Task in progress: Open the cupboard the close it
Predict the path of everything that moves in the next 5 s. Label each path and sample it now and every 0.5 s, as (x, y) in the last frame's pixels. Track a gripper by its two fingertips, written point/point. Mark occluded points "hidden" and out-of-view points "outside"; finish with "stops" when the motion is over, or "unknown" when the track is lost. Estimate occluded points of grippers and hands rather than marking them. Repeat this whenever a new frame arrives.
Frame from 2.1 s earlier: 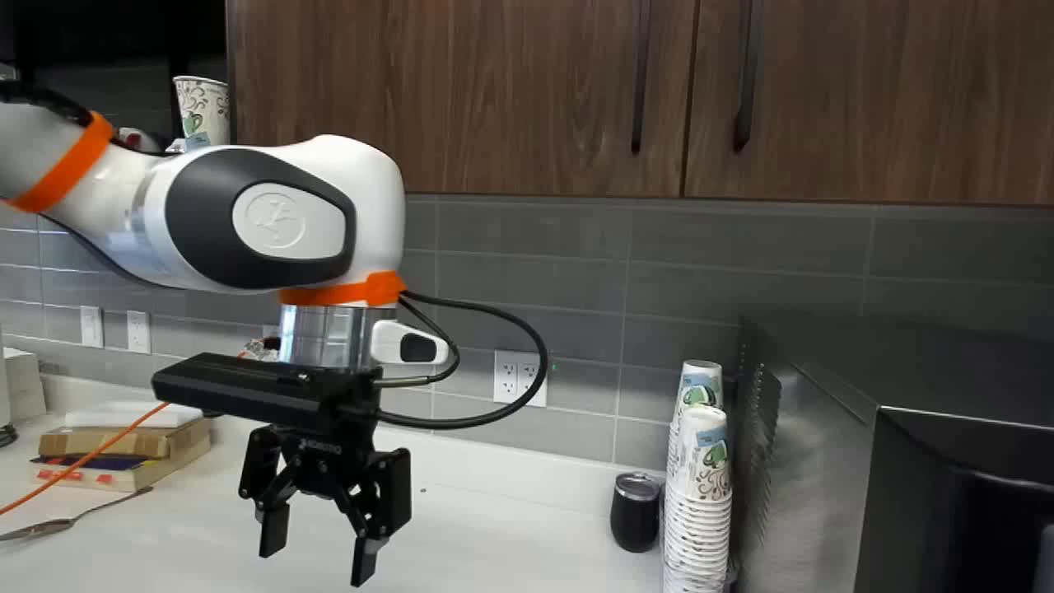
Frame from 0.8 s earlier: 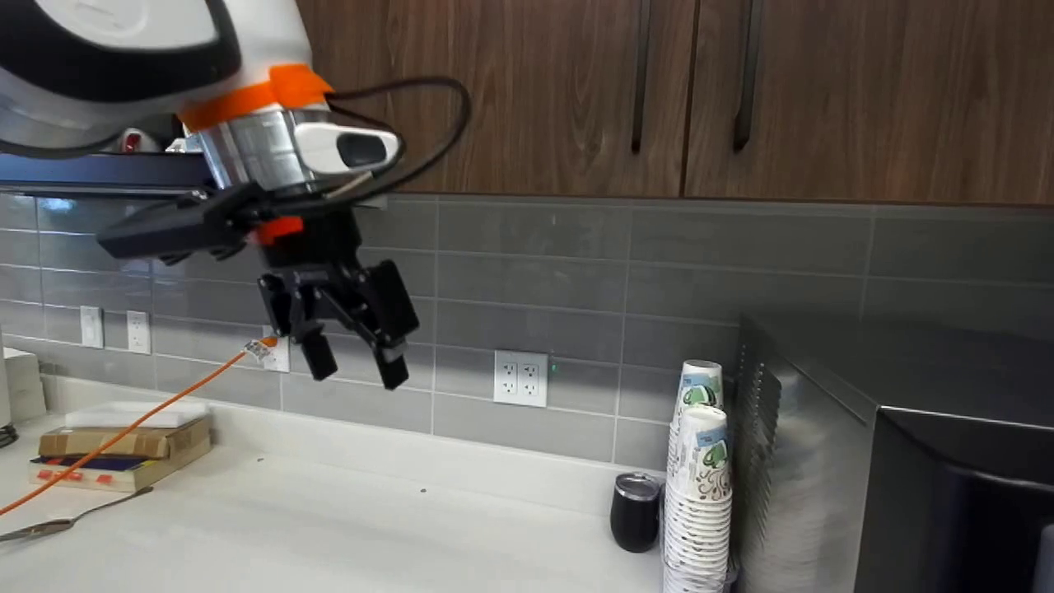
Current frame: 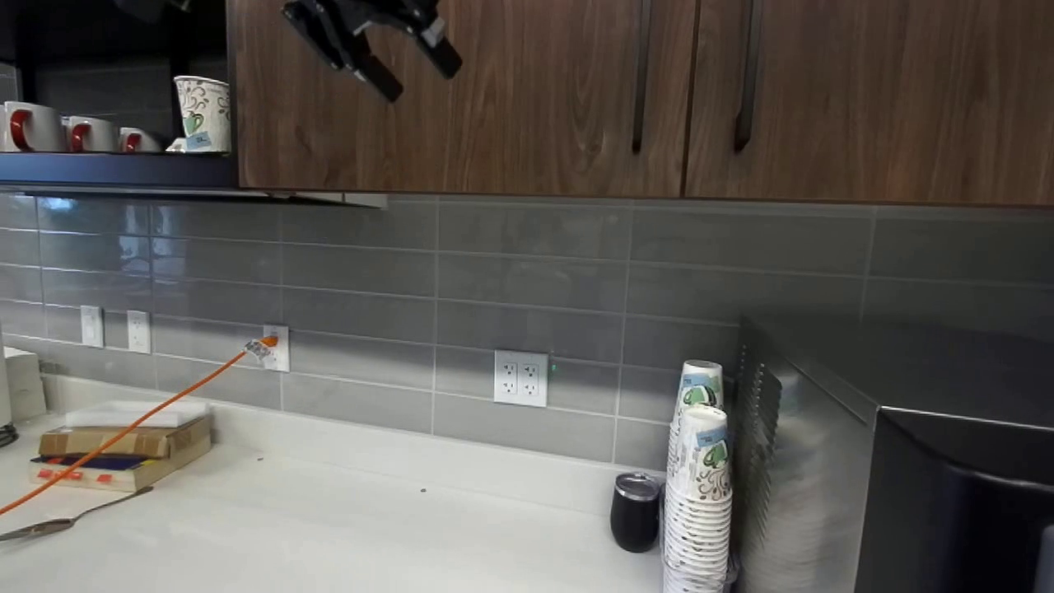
brown wooden cupboard door: (461, 92) (461, 92) (461, 92) (461, 92) (461, 92) (461, 92) (461, 92) (461, 92) (460, 91) (455, 88) (441, 84)
gripper: (457, 73)/(402, 100) outside outside outside/(611, 22) (679, 12)/(624, 53) (708, 13)/(648, 54) (723, 15)/(662, 58) (714, 16)/(655, 62) (710, 11)/(650, 62) outside/(644, 55) outside/(633, 52)

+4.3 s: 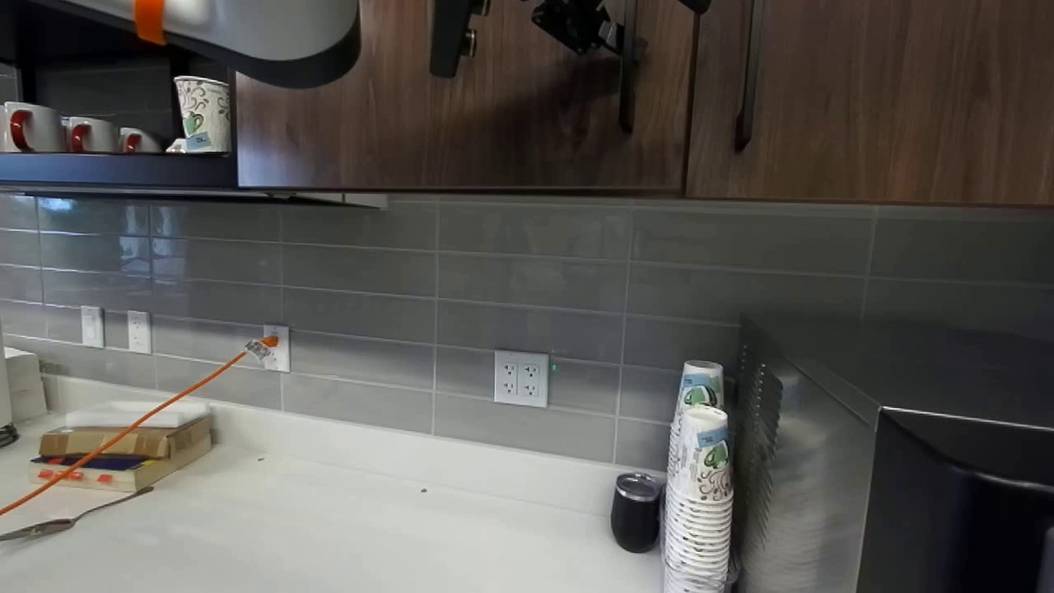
brown wooden cupboard door: (459, 89) (446, 85) (432, 82) (420, 79) (411, 77) (404, 76) (406, 76) (418, 78) (439, 83) (455, 87) (458, 91)
gripper: (708, 0)/(646, 56) outside/(640, 62) outside/(612, 32) outside/(569, 5) outside outside outside outside/(571, 7) outside/(612, 41) (722, 6)/(639, 72) (723, 52)/(647, 96)

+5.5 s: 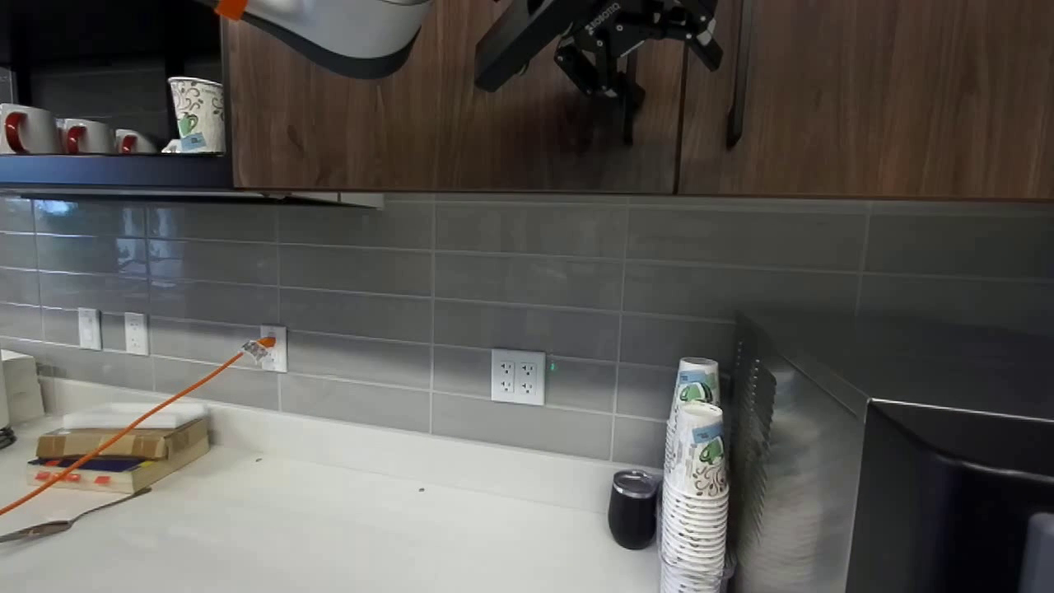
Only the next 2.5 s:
gripper: (715, 63)/(644, 104) (675, 67)/(611, 107) (624, 80)/(566, 117) (533, 154)/(475, 177) (471, 242)/(399, 255) (441, 290)/(363, 300)

